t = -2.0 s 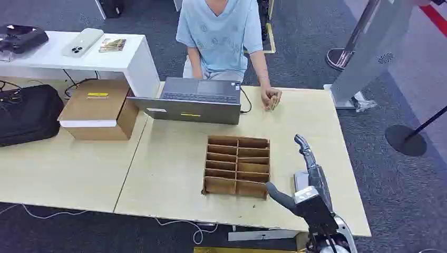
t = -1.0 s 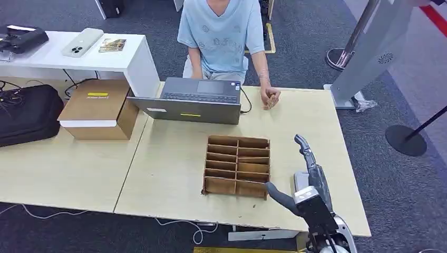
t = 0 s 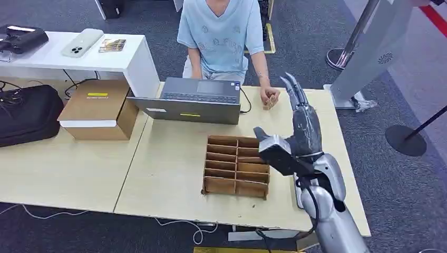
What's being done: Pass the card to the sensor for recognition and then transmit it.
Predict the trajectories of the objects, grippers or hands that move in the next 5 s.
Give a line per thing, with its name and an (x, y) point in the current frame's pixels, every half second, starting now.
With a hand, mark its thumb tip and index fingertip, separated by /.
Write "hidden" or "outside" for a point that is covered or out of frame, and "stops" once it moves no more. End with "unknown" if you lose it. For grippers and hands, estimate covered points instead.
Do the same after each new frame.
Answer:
gold printed card: (271, 101) hidden hidden (254, 43) (250, 48) (251, 47) (253, 44) (254, 38) (256, 59) (299, 101) (328, 135)
robot hand: (256, 129)/(281, 77) (250, 82)/(267, 35) (246, 43)/(256, 3) (244, 43)/(254, 6) (245, 46)/(255, 11) (247, 47)/(256, 16) (251, 43)/(257, 30) (251, 41)/(258, 27) (258, 58)/(269, 46) (301, 98)/(303, 90) (330, 132)/(333, 125)
human hand on the right: (267, 104)/(272, 103) (266, 104)/(271, 104) (263, 94)/(268, 95) (253, 48)/(259, 47) (246, 38)/(252, 36) (245, 44)/(250, 46) (246, 43)/(251, 44) (247, 44)/(252, 45) (200, 52)/(199, 57) (212, 77)/(210, 82) (213, 78)/(212, 83)

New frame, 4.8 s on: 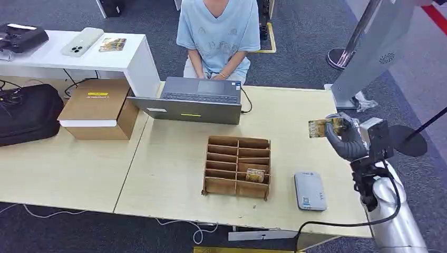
gold printed card: (326, 127) (331, 146) (336, 166) (332, 170) (328, 175) (324, 186) (324, 187) (325, 185) (326, 183) (331, 157) (329, 120)
robot hand: (328, 124)/(331, 117) (333, 143)/(335, 137) (337, 161)/(339, 157) (334, 166)/(336, 161) (330, 171)/(333, 165) (324, 183)/(329, 177) (324, 184)/(329, 177) (325, 182)/(330, 176) (327, 180)/(331, 174) (332, 155)/(336, 148) (329, 119)/(335, 111)

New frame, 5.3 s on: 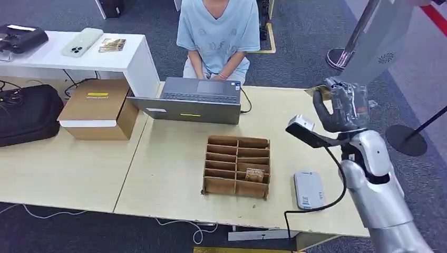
gold printed card: (321, 92) (303, 77) (262, 41) (240, 43) (243, 49) (244, 50) hidden hidden (257, 79) (267, 85) (266, 86)
robot hand: (317, 92)/(328, 82) (300, 79)/(308, 68) (260, 46)/(262, 33) (237, 47)/(237, 35) (241, 53)/(241, 40) (242, 55)/(242, 41) (237, 55)/(240, 32) (231, 57)/(238, 22) (224, 61)/(237, 13) (243, 80)/(267, 40) (259, 123)/(287, 80)
human hand on the right: (212, 78)/(211, 83) (212, 78)/(211, 83) (212, 78)/(211, 83) (212, 77)/(211, 83) (212, 77)/(210, 83) (237, 66)/(240, 68) (247, 68)/(251, 69) (250, 74)/(255, 75) (256, 83)/(261, 82) (263, 87)/(270, 85) (262, 87)/(268, 85)

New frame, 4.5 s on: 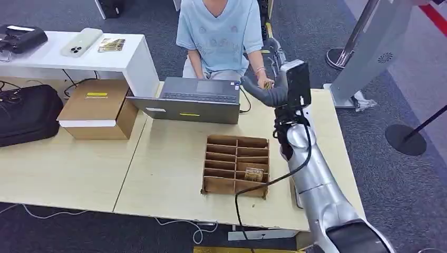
robot hand: (243, 80)/(267, 40) (259, 123)/(287, 80) (275, 167)/(306, 120) (282, 177)/(309, 134) (275, 184)/(297, 140) (272, 185)/(290, 145) (272, 181)/(278, 148) (262, 179)/(265, 151) (259, 175)/(261, 158) (256, 177)/(256, 161) (252, 180)/(250, 166)

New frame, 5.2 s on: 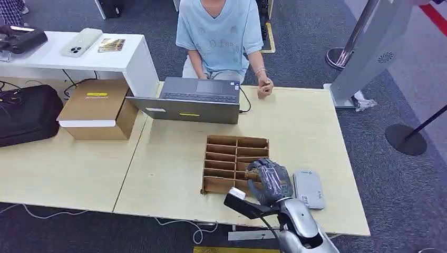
gold printed card: (255, 175) (240, 174) (225, 173) (216, 172) stops
robot hand: (250, 182)/(248, 168) (250, 180)/(249, 169) (250, 179)/(251, 170) (250, 177)/(251, 169) (250, 175)/(251, 166) (249, 172)/(251, 163) (248, 168)/(249, 160) (246, 166)/(247, 153) (242, 170)/(244, 141) (231, 178)/(234, 139) (217, 183)/(217, 139)

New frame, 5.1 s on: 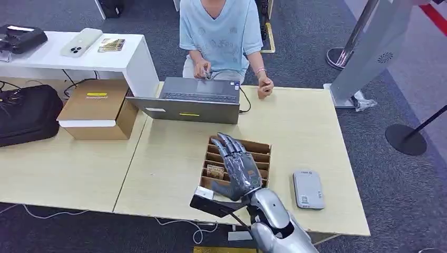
robot hand: (213, 184)/(212, 140) (217, 174)/(214, 136) (219, 175)/(215, 138) (220, 178)/(217, 143) (221, 181)/(217, 148) (221, 178)/(219, 154) (221, 175)/(220, 161) (219, 176)/(217, 160) (217, 176)/(214, 159) stops

